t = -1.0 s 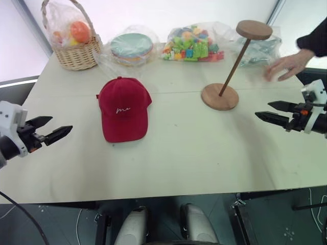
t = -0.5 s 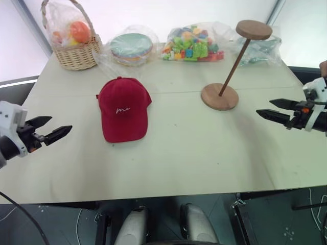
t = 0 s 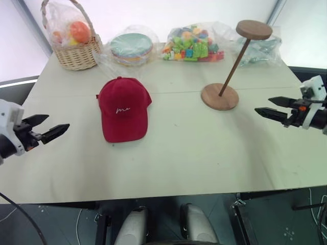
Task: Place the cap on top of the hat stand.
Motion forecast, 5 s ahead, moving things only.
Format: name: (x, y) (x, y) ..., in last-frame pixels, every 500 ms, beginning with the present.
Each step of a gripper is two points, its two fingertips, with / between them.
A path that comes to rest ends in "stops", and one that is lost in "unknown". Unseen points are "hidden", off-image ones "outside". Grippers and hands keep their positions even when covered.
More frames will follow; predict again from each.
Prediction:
red baseball cap: (124, 109) (124, 109) (124, 109) (124, 109) (124, 109) (124, 109) (124, 109) (129, 108) (131, 104) (128, 60) (170, 57)
left gripper: (49, 115)/(70, 125) (50, 106)/(64, 118) (57, 109)/(69, 123) (63, 115)/(78, 128) (79, 116)/(94, 132) (100, 116)/(112, 137) (117, 128)/(126, 149) (128, 124)/(134, 138) (132, 122)/(131, 128) (129, 75)/(129, 81) (161, 68)/(159, 73)
right gripper: (268, 99)/(254, 109) (261, 100)/(248, 110) (249, 85)/(237, 102) (266, 63)/(263, 76) (264, 69)/(262, 80) (262, 74)/(259, 86) (262, 72)/(256, 84) (259, 72)/(253, 84) (262, 70)/(254, 82) (279, 62)/(270, 72) (298, 53)/(286, 62)

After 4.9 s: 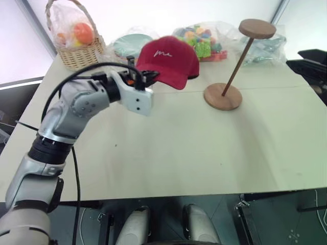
red baseball cap: (168, 62) (175, 40) (182, 19) (196, 5) (220, 22) (243, 40) (251, 49) (252, 51) (253, 54) (251, 53) (249, 53)
left gripper: (159, 73)/(157, 79) (170, 48)/(168, 53) (180, 23)/(179, 28) (201, 5)/(200, 10) (224, 31)/(223, 36) (248, 58)/(246, 63) (255, 70)/(254, 78) (257, 73)/(256, 90) (259, 76)/(259, 102) (178, 42)/(188, 52) (85, 2)/(107, 6)
right gripper: (297, 53)/(286, 62) (302, 52)/(289, 62) (306, 52)/(293, 62) (312, 52)/(297, 62) (318, 53)/(305, 63) (325, 54)/(314, 64) (326, 54)/(317, 63) (326, 52)/(315, 61) (326, 51)/(314, 60) (326, 51)/(310, 59) (321, 56)/(304, 65)

